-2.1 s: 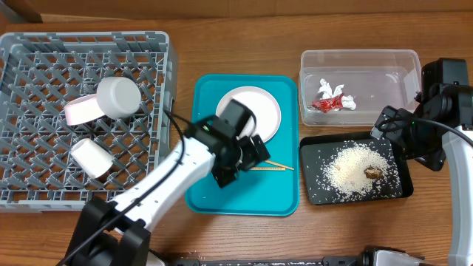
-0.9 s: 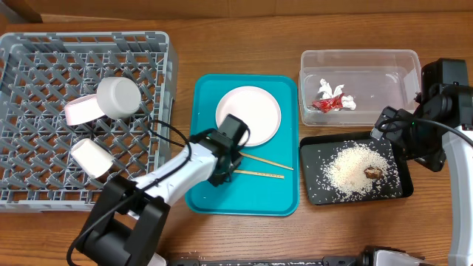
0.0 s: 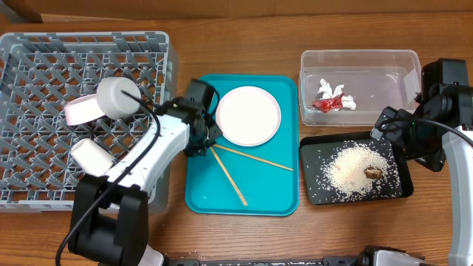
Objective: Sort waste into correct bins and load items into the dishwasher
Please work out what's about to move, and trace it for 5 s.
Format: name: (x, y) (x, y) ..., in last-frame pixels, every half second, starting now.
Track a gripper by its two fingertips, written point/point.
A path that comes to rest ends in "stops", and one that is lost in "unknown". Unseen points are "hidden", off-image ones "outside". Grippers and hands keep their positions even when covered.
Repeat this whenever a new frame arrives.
wooden chopstick: (224, 168) (157, 122) (136, 124) (147, 154) hidden hidden hidden (147, 154) stops
wooden chopstick: (251, 157) (251, 157) (251, 157) (251, 157) (249, 157) (243, 159) (236, 161) (215, 156) (177, 142) (150, 132) (149, 132)
pale pink plate: (248, 116) (248, 116) (248, 116) (248, 116) (250, 115) (255, 112) (260, 109) (263, 107) (263, 107) (263, 107) (255, 112)
robot's left gripper: (207, 142)/(208, 142) (154, 83)/(154, 83) (130, 82)/(136, 82) (141, 93)/(162, 92) (236, 143)/(260, 138) (242, 166)/(268, 160) (244, 170)/(245, 169) (213, 131)/(213, 131) (142, 106)/(146, 106) (183, 101)/(209, 105) (259, 124)/(281, 143)

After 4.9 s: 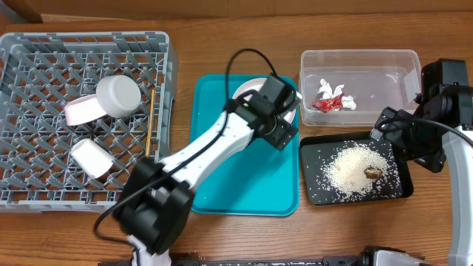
pale pink plate: (263, 107) (232, 125) (203, 96) (172, 85) (159, 92) stops
robot's left gripper: (262, 114)/(287, 134) (258, 144)/(258, 144) (248, 108)/(248, 108) (174, 75)/(174, 75) (154, 94)/(177, 87) (134, 124)/(173, 118) (123, 148)/(166, 146) (116, 183)/(163, 186) (121, 196)/(167, 197) stops
robot's right gripper: (375, 137)/(416, 159) (375, 137)/(416, 159) (375, 137)/(416, 159) (375, 139)/(416, 161) (375, 138)/(415, 159) (326, 99)/(361, 105) (348, 116)/(388, 122) (353, 159)/(395, 162) (354, 160)/(395, 163) (352, 148)/(392, 145) (346, 149)/(384, 146)

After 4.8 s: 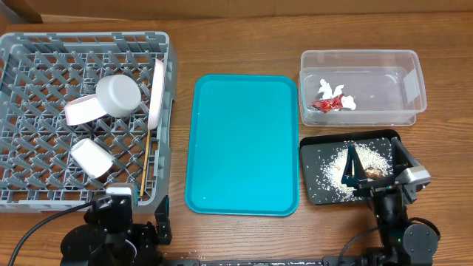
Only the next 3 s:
robot's left gripper: (122, 196)/(167, 198) (122, 196)/(167, 198) (122, 196)/(167, 198) (139, 159)/(180, 165) (149, 154)/(186, 160) stops
robot's right gripper: (351, 145)/(392, 139) (344, 150)/(382, 148) stops

